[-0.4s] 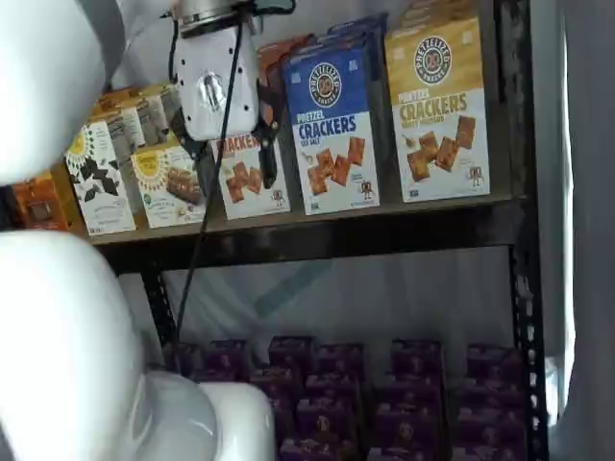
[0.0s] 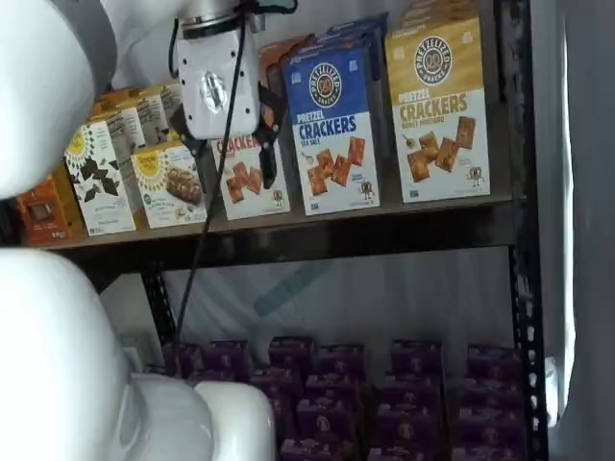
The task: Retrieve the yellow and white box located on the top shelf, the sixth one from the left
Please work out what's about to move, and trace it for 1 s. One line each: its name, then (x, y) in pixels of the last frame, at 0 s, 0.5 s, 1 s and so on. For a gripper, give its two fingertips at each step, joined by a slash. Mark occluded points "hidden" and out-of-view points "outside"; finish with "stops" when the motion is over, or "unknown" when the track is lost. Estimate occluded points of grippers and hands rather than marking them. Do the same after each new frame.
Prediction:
robot gripper: (209, 197)/(268, 188) (229, 195)/(290, 184) (282, 183)/(341, 173)

